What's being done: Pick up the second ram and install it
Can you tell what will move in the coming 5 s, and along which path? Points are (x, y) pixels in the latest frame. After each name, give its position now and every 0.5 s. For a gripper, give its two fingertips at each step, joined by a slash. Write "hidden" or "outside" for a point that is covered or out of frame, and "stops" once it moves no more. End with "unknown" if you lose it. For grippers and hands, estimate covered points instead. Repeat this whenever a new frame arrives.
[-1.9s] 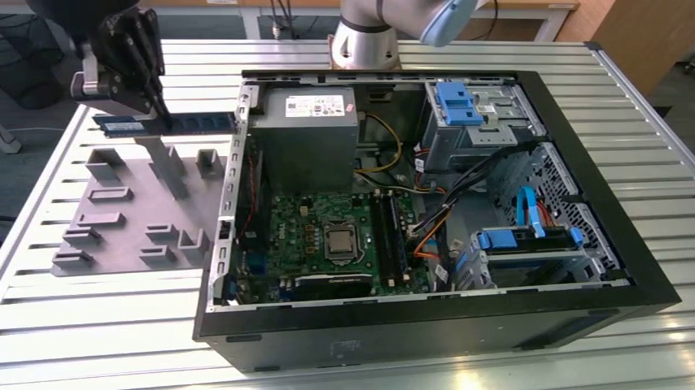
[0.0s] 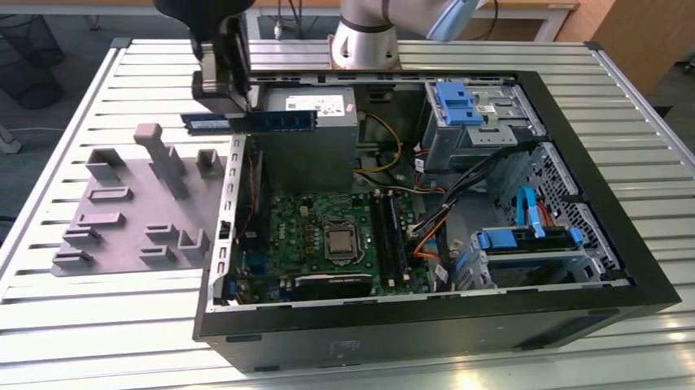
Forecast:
blue RAM stick: (250, 122) (269, 122) (288, 121) (304, 121) (319, 121) (332, 120) (341, 120) (351, 120) (363, 120) (381, 119) (390, 119)
gripper: (245, 136)/(244, 139) (265, 135)/(265, 138) (283, 135)/(283, 138) (298, 134)/(298, 137) (312, 134)/(312, 137) (324, 134)/(324, 136) (333, 133)/(333, 136) (342, 133)/(342, 136) (354, 133)/(355, 136) (370, 132)/(370, 135) (383, 132)/(383, 135)

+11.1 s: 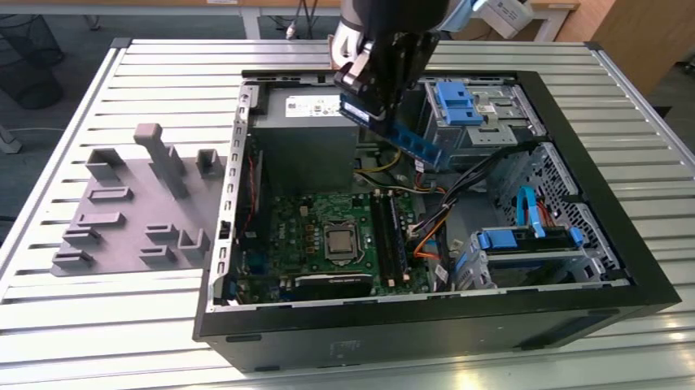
blue RAM stick: (390, 130) (389, 131) (387, 132) (386, 134) (386, 135) (388, 137) (389, 140) (389, 144) (388, 150) (388, 156) (392, 160)
gripper: (380, 138)/(378, 140) (380, 138)/(377, 140) (379, 139)/(377, 141) (379, 140)/(376, 142) (378, 142)/(375, 144) (378, 144)/(375, 146) (383, 147)/(380, 148) (384, 151)/(381, 152) (383, 154)/(380, 155) (383, 158)/(380, 158) (387, 161)/(383, 161)

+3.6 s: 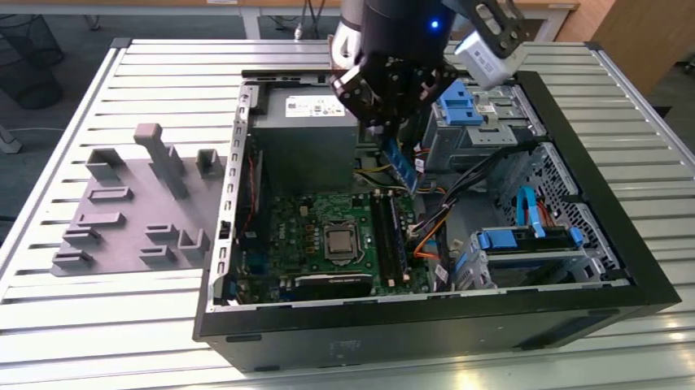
blue RAM stick: (389, 145) (388, 151) (389, 157) (393, 161) (392, 165) (391, 170) (391, 176) (390, 182) (390, 184) stops
gripper: (384, 152)/(381, 152) (383, 155)/(380, 156) (383, 158)/(380, 159) (388, 162)/(385, 162) (389, 165)/(385, 165) (388, 169)/(385, 169) (387, 174)/(384, 174) (387, 178)/(383, 178) stops

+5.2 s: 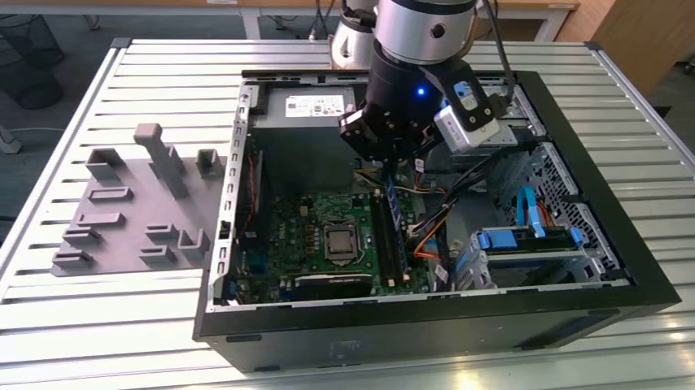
blue RAM stick: (389, 188) (389, 191) (389, 195) (388, 199) (387, 203) (387, 208) (387, 214) (386, 218) (386, 222) (385, 226) (385, 229)
gripper: (386, 182)/(383, 183) (386, 184)/(383, 184) (386, 187)/(383, 188) (386, 193)/(382, 193) (385, 196)/(382, 196) (385, 203)/(382, 203) (385, 208)/(382, 208) (385, 215)/(382, 215) (384, 219)/(381, 219) (383, 222)/(380, 222) (382, 225)/(379, 225)

